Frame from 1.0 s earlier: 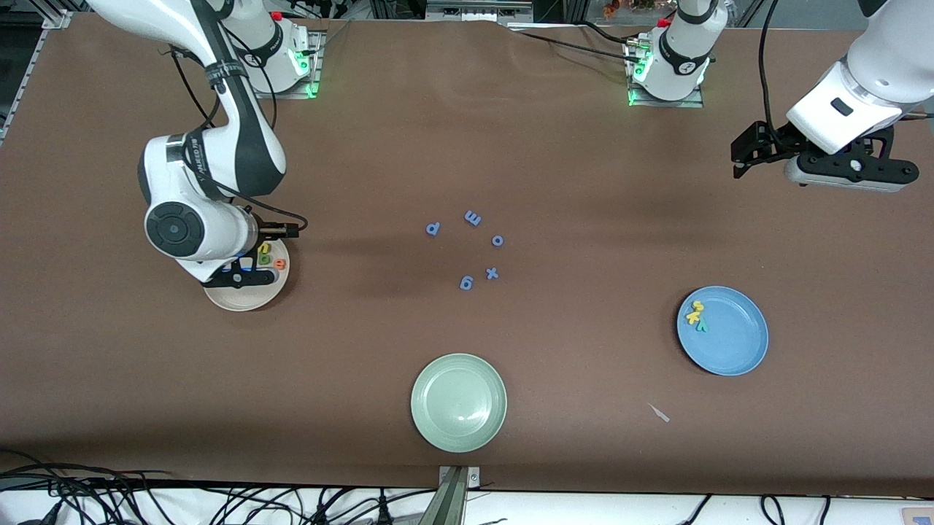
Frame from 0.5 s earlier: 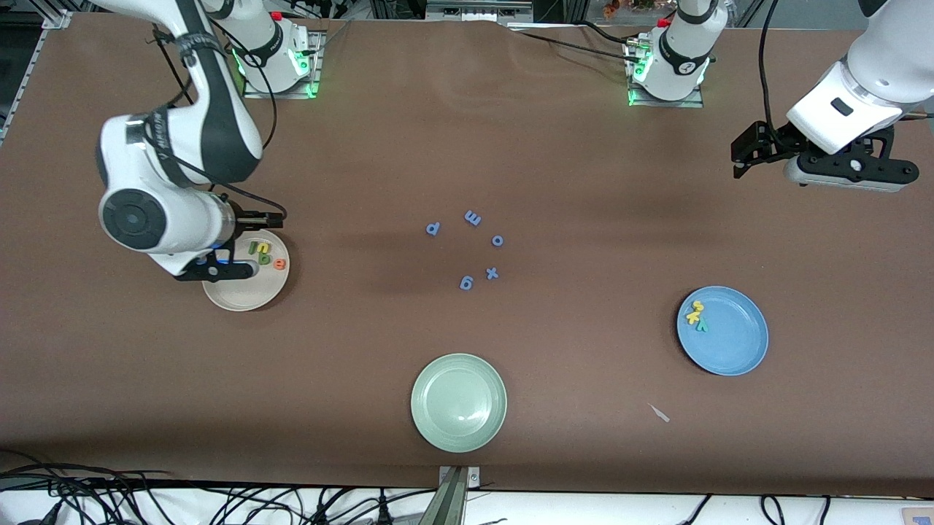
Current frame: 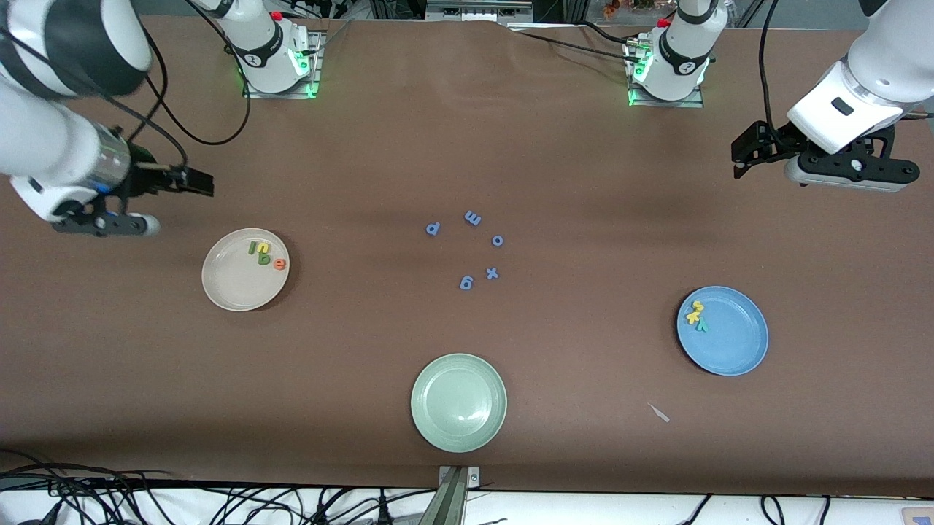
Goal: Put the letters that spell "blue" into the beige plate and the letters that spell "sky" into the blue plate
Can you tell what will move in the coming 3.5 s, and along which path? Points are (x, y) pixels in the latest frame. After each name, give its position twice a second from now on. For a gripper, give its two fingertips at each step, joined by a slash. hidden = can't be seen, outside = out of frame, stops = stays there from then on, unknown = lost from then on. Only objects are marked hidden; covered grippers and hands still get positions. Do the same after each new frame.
robot's right gripper: (157, 188)/(208, 190) (94, 143)/(148, 148) (79, 170)/(134, 172) (77, 180)/(132, 183) stops

